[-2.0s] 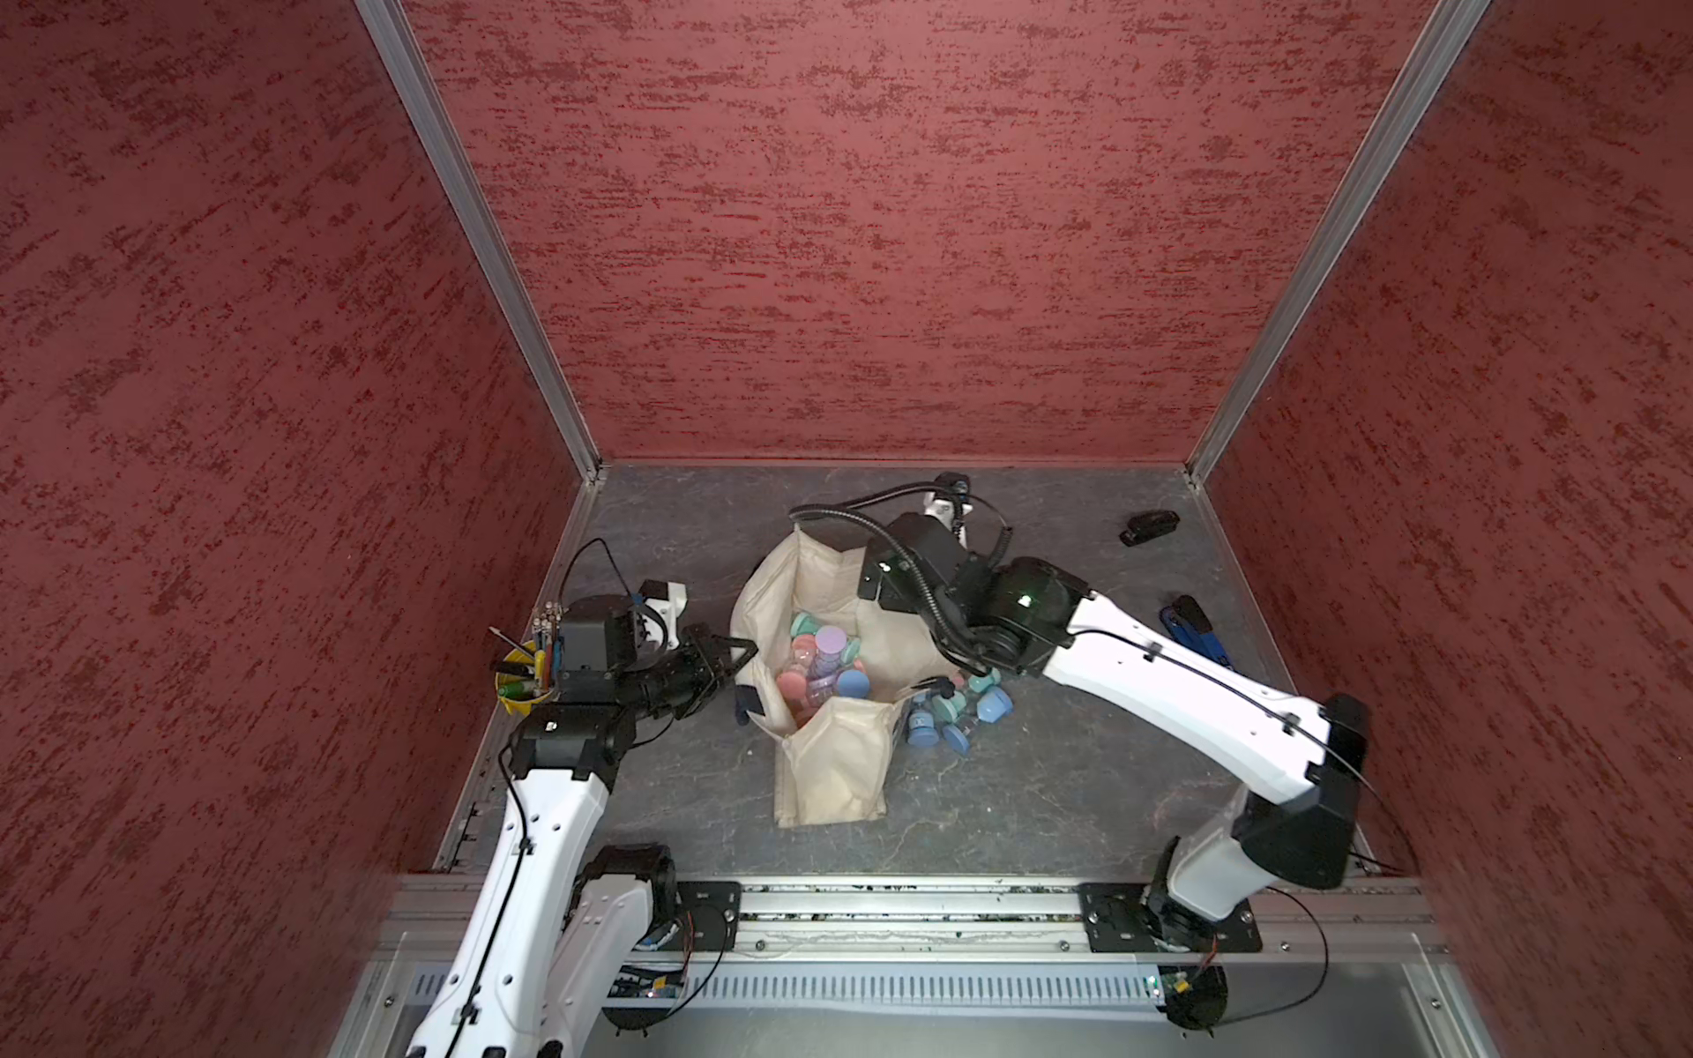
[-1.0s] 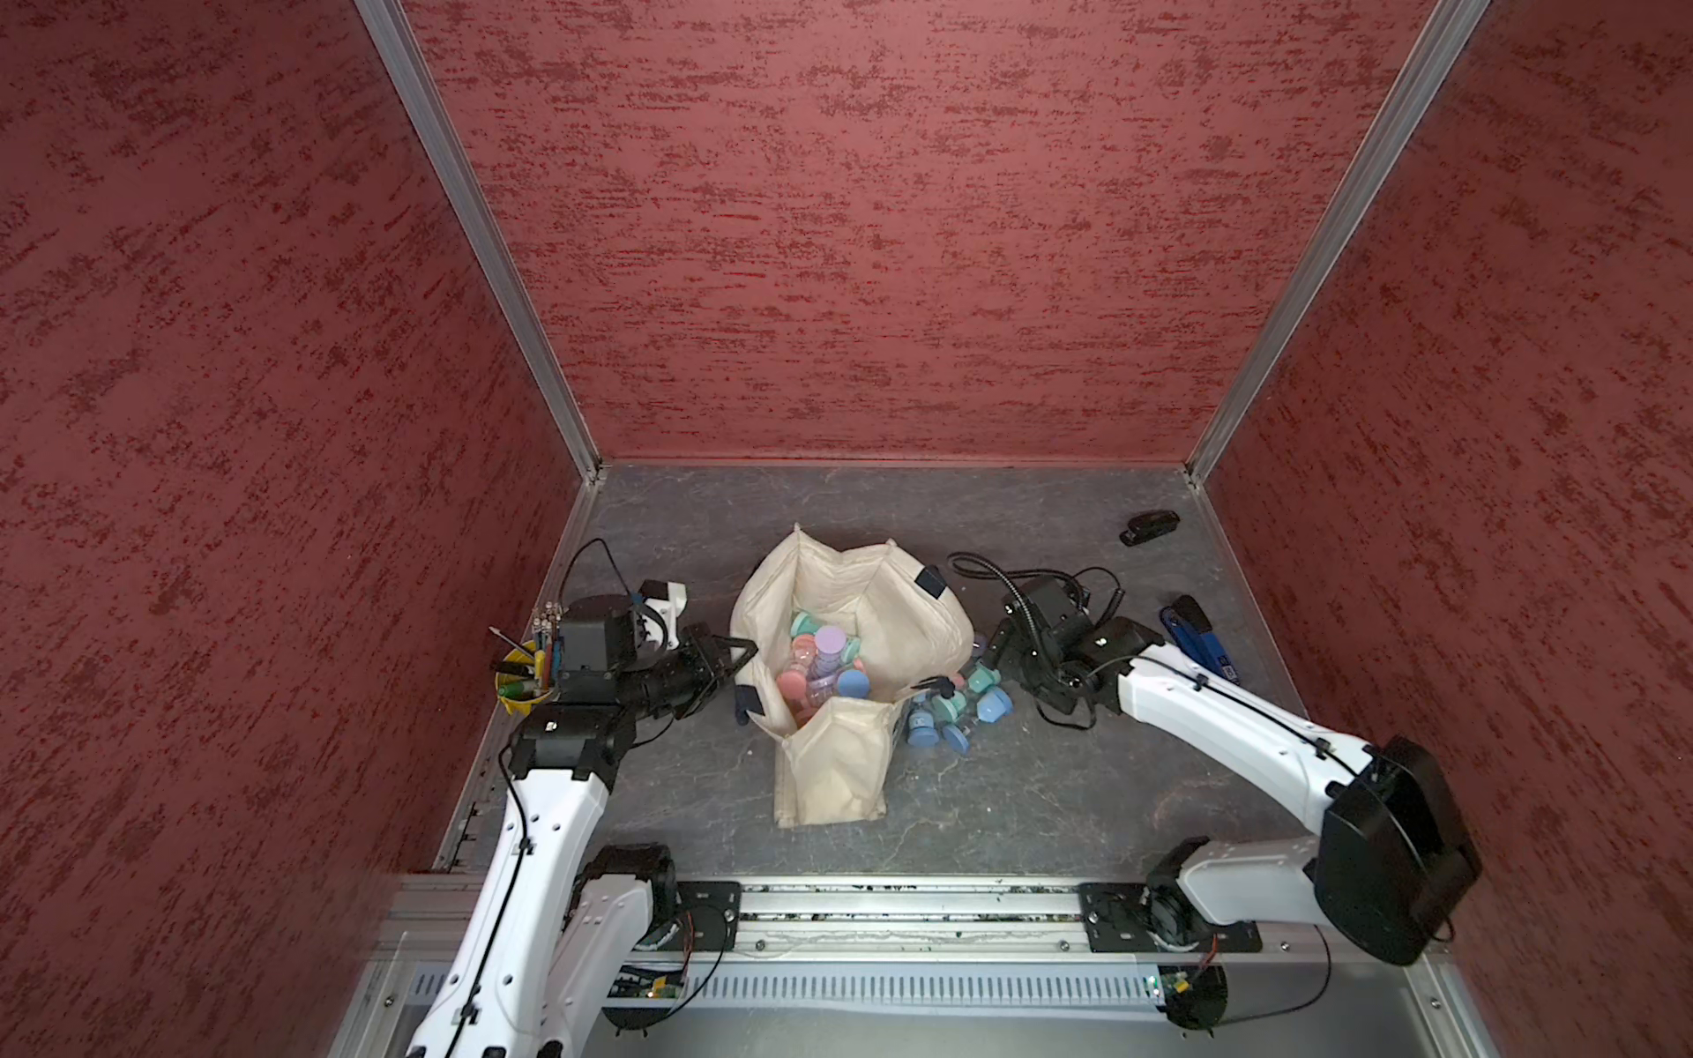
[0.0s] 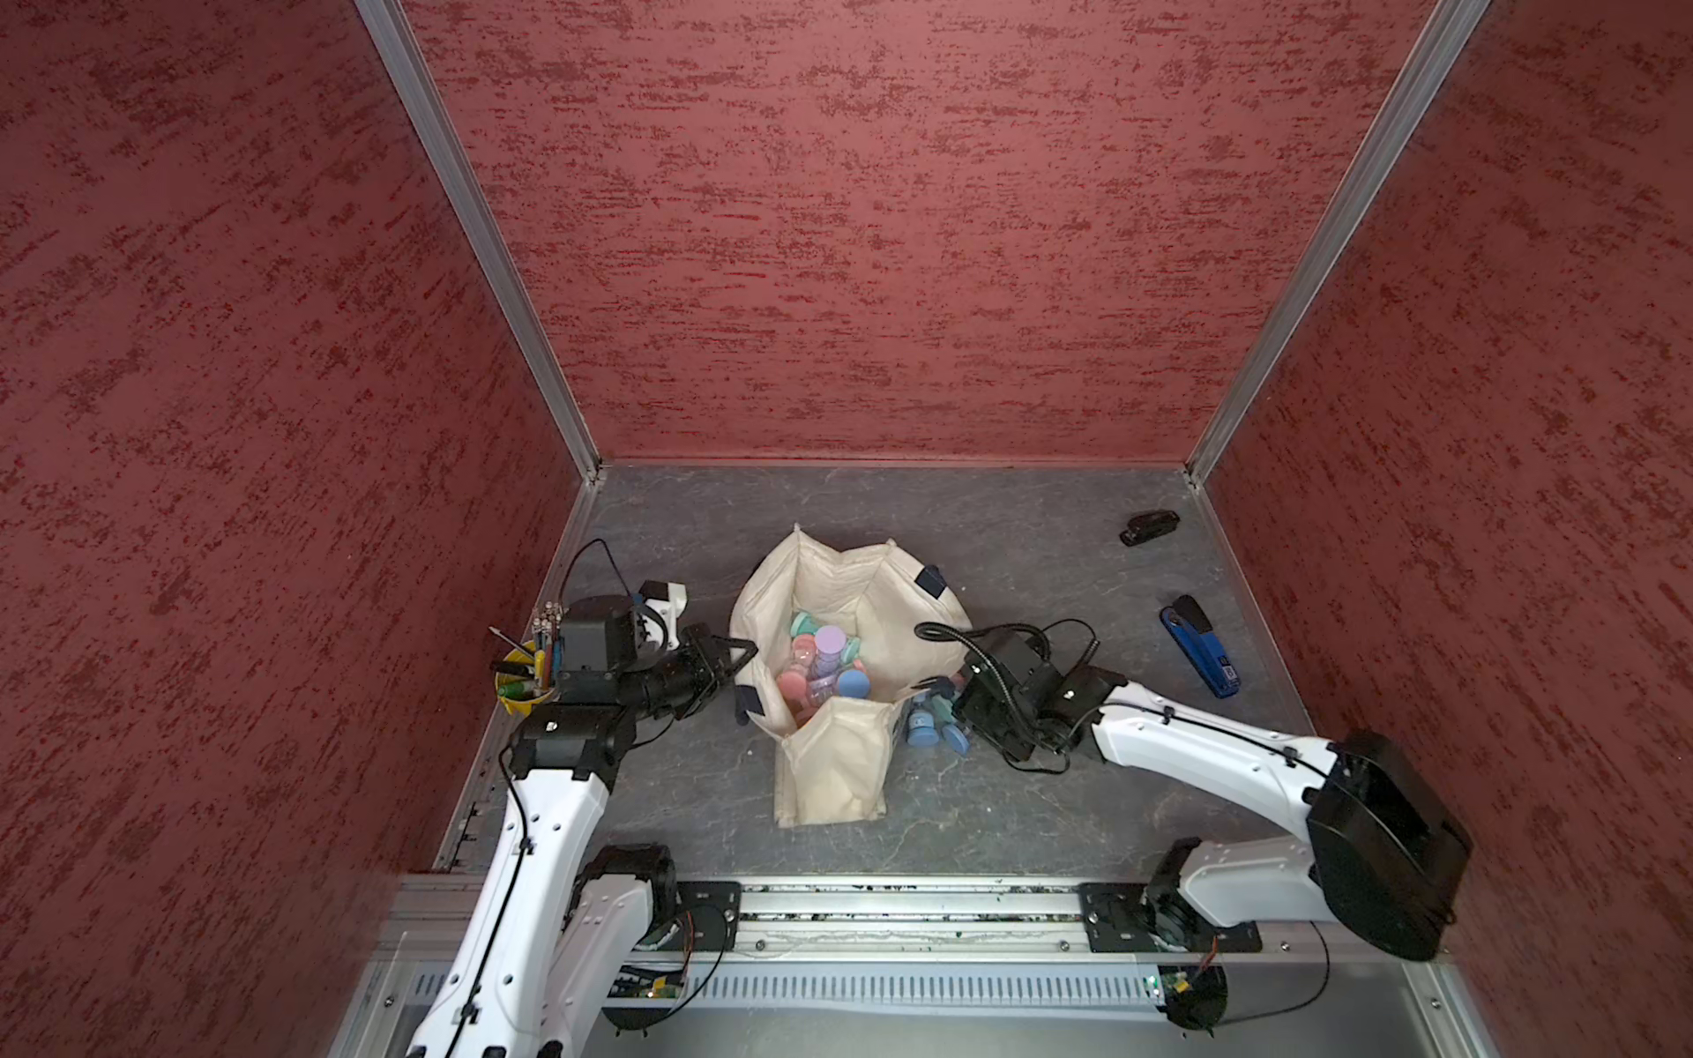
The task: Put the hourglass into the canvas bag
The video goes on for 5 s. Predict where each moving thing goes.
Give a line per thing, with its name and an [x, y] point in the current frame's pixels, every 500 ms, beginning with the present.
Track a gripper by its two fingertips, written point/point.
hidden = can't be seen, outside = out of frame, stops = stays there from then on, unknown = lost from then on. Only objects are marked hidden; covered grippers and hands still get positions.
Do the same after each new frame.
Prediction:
blue hourglass: [973, 719] [973, 722] [983, 729] hidden hidden [894, 563] [871, 561] [839, 569] [823, 600] [812, 622] [801, 655]
right gripper: [955, 709]/[984, 733] [960, 714]/[981, 733] [972, 721]/[991, 737] [996, 651]/[1015, 667] [967, 582]/[987, 591] [891, 570]/[914, 567] [858, 569]/[882, 561] [828, 577]/[852, 569] [812, 608]/[833, 600] [801, 627]/[825, 619] [795, 642]/[825, 634]

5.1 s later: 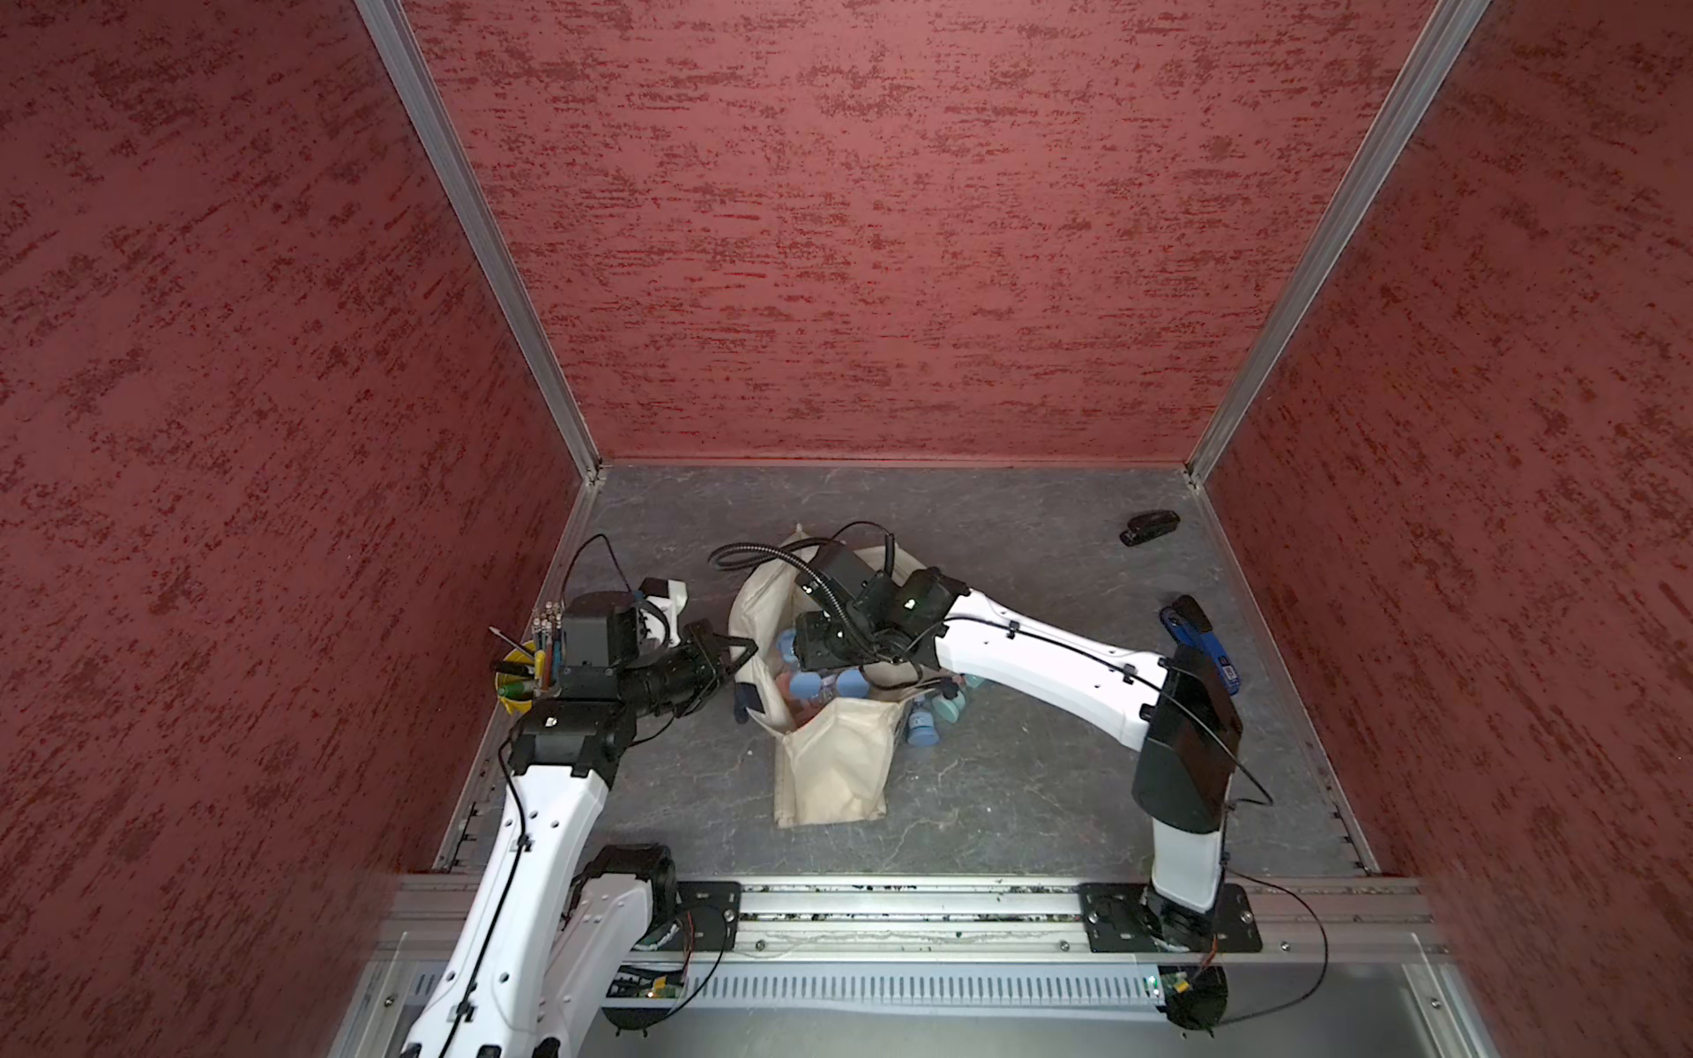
right gripper: [794, 645]/[825, 637] [867, 591]/[896, 589] [973, 582]/[997, 592] [986, 617]/[1012, 626] [986, 634]/[1011, 644] [982, 645]/[1006, 651] [987, 652]/[1008, 639] [991, 645]/[1012, 632] [998, 638]/[1019, 628] [1004, 640]/[1025, 629] [1013, 641]/[1035, 631]

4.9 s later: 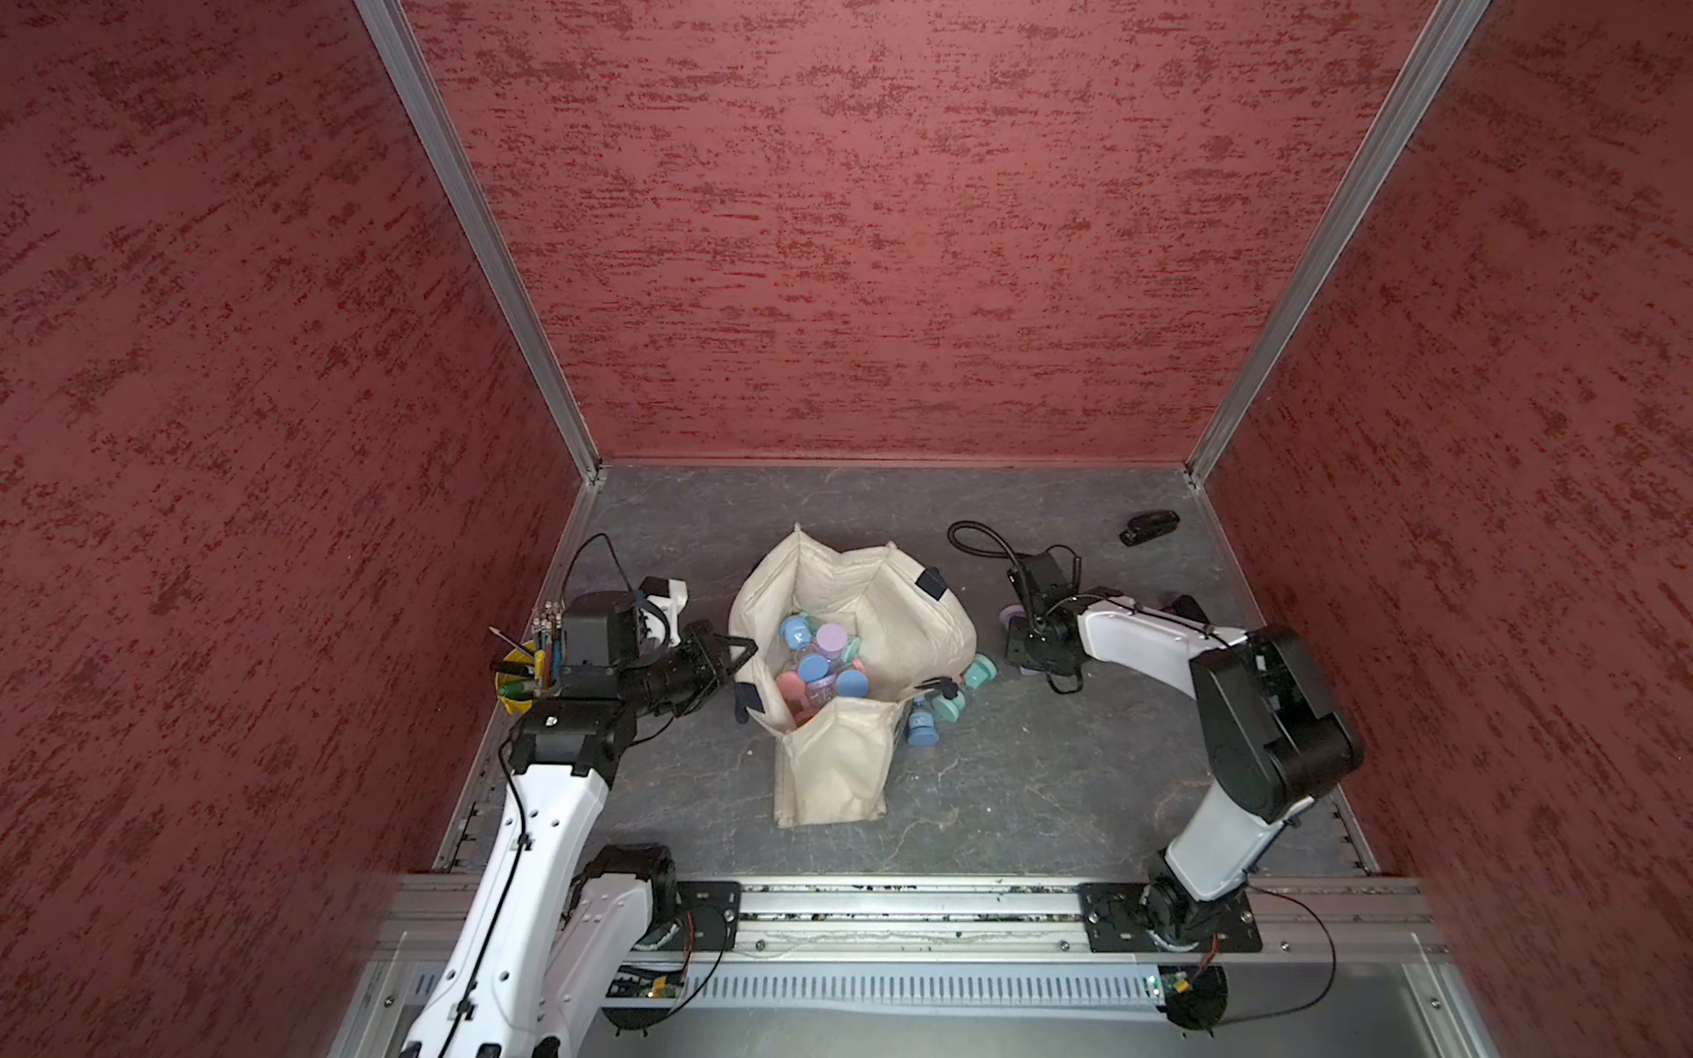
purple hourglass: [1021, 640] [1035, 619] [1042, 579] [984, 548] [857, 561] [840, 585] [828, 606] [827, 607] [819, 620] [809, 637] [799, 669]
right gripper: [1011, 645]/[1032, 635] [1024, 624]/[1045, 614] [1032, 587]/[1053, 579] [973, 561]/[997, 553] [849, 577]/[873, 566] [831, 596]/[853, 585] [820, 614]/[841, 600] [819, 615]/[840, 602] [811, 628]/[833, 615] [801, 645]/[823, 632] [796, 614]/[823, 595]

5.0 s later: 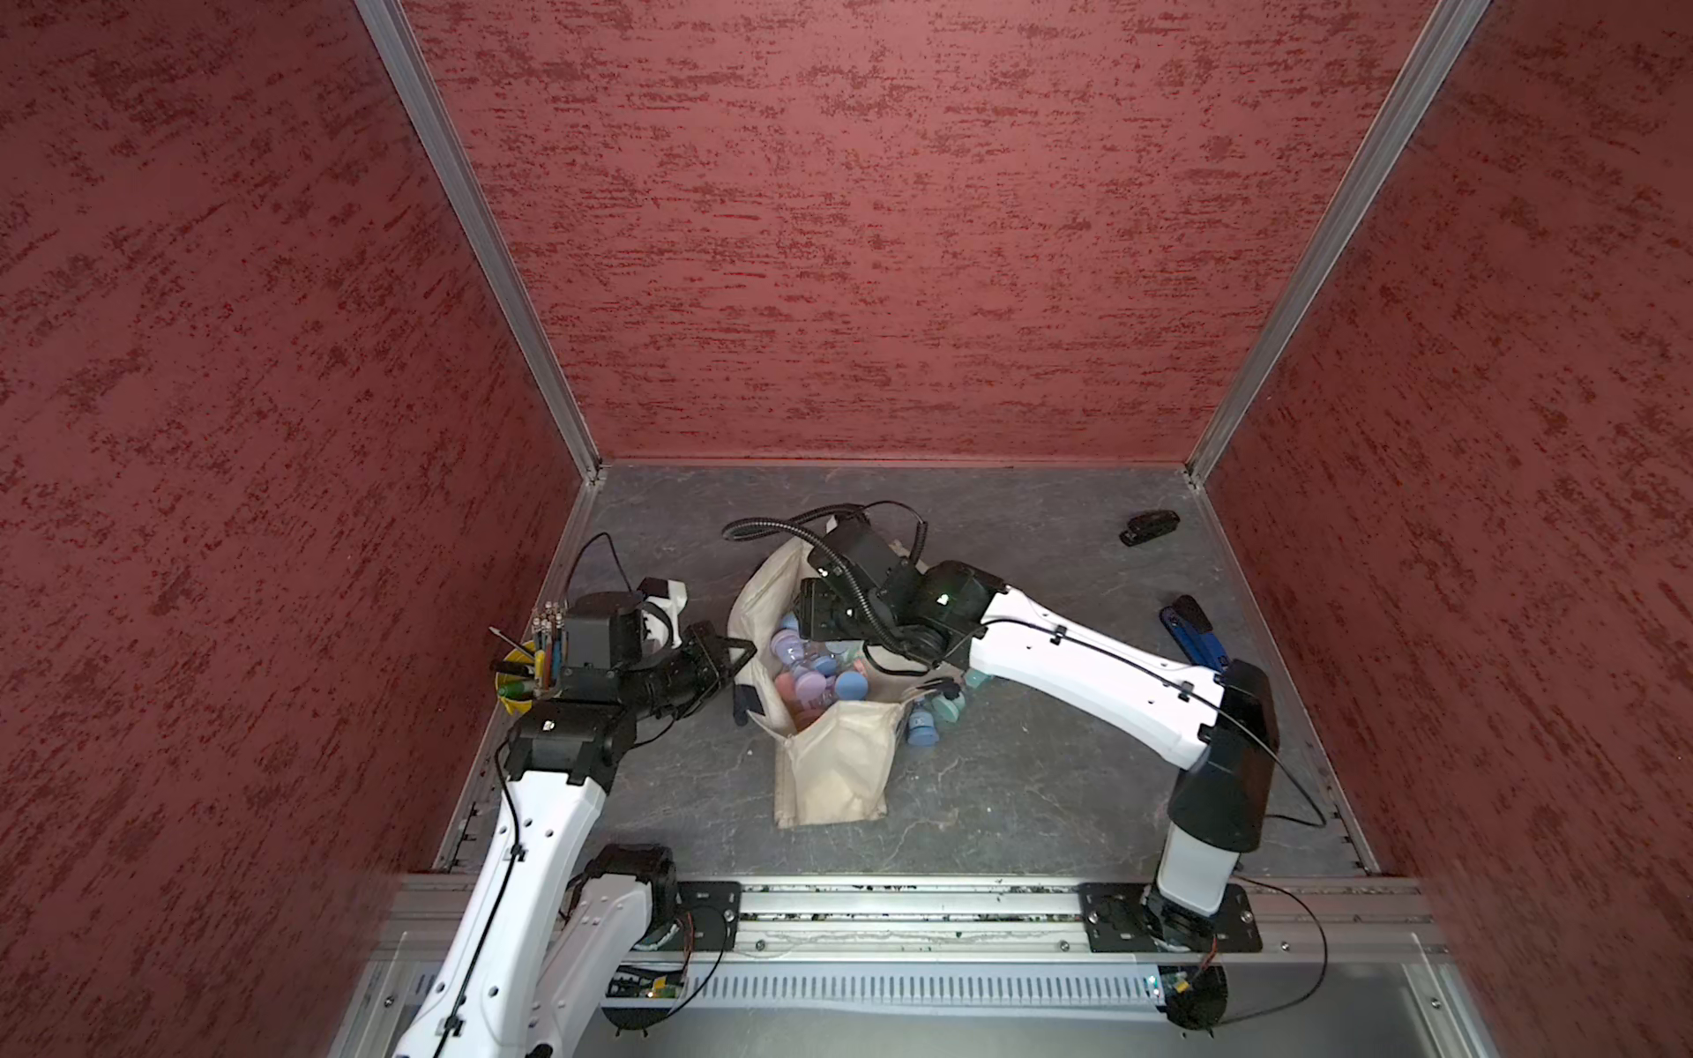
teal hourglass: [963, 688] [963, 688] [963, 688] [963, 688] [963, 688] [963, 688] [963, 688] [969, 692] [985, 703] stops
right gripper: [796, 614]/[823, 595] [910, 574]/[934, 555] [987, 587]/[1008, 571] [1007, 597]/[1028, 587] [989, 606]/[1011, 614] [966, 603]/[987, 622] [952, 601]/[973, 626] [957, 619]/[979, 640] [969, 634]/[992, 648] [979, 646]/[1002, 654] [979, 647]/[1001, 655]

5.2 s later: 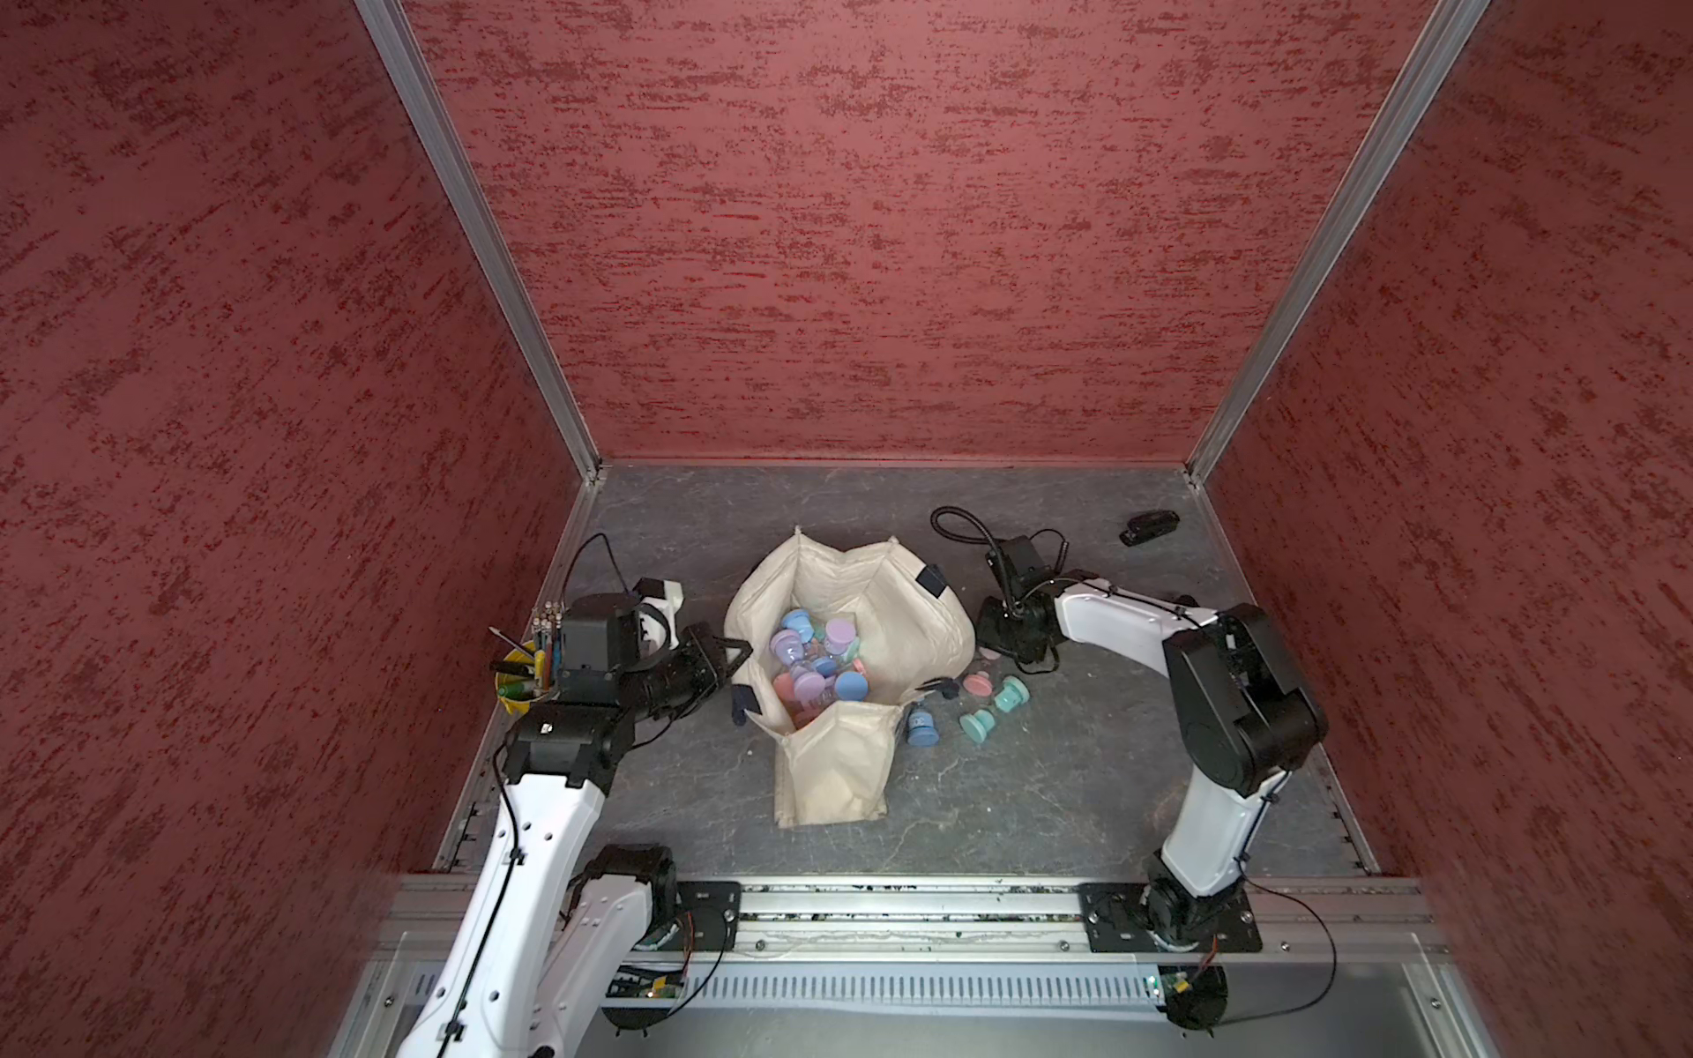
pink hourglass: [984, 667] [992, 635] [1023, 585] [1003, 558] [930, 569] [857, 606] [829, 636] [823, 665] [829, 681] stops
right gripper: [979, 648]/[1000, 656] [990, 619]/[1008, 629] [1024, 569]/[1040, 581] [1004, 542]/[1021, 555] [928, 553]/[947, 565] [853, 592]/[873, 602] [822, 626]/[843, 634] [801, 631]/[830, 637] [854, 611]/[885, 622] [976, 619]/[1000, 637] [987, 664]/[1011, 685]

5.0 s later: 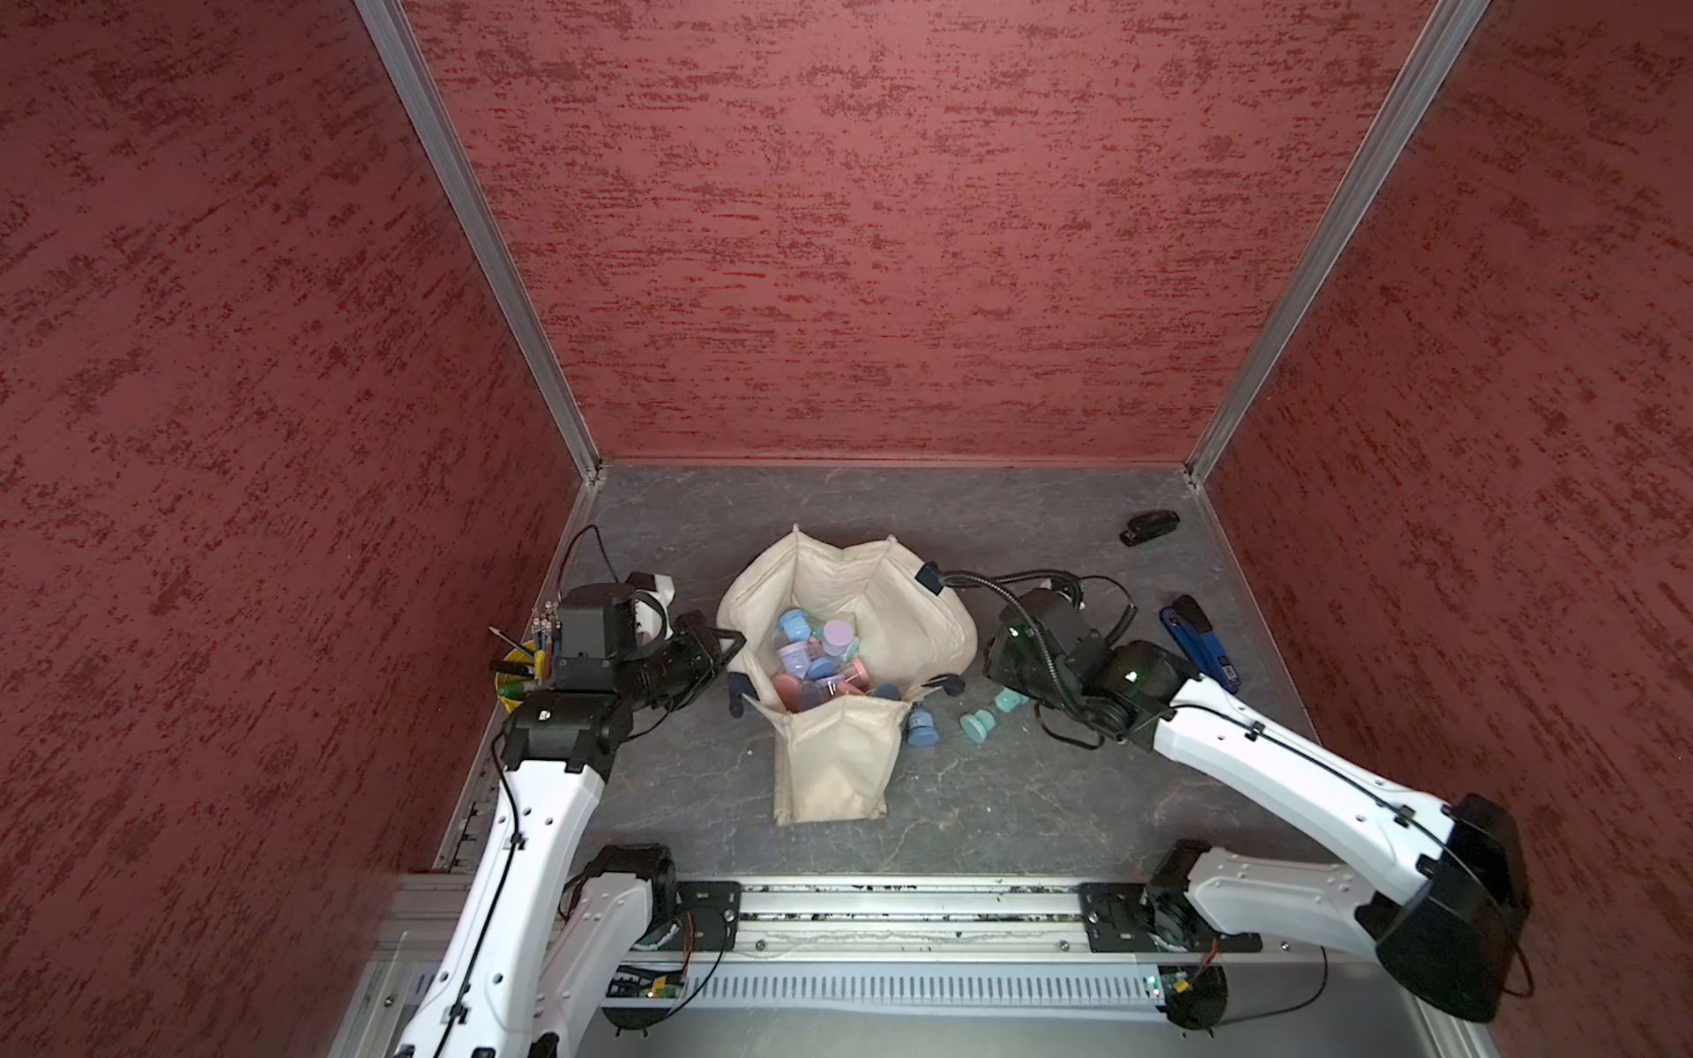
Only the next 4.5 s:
right gripper: [987, 664]/[1011, 685] [983, 683]/[1009, 704] [978, 697]/[1006, 719] [975, 703]/[1004, 726] [975, 705]/[1001, 727] [978, 707]/[1000, 727] [983, 710]/[1001, 728] [989, 714]/[1009, 730] [996, 716]/[1017, 732] [1005, 688]/[1026, 704]

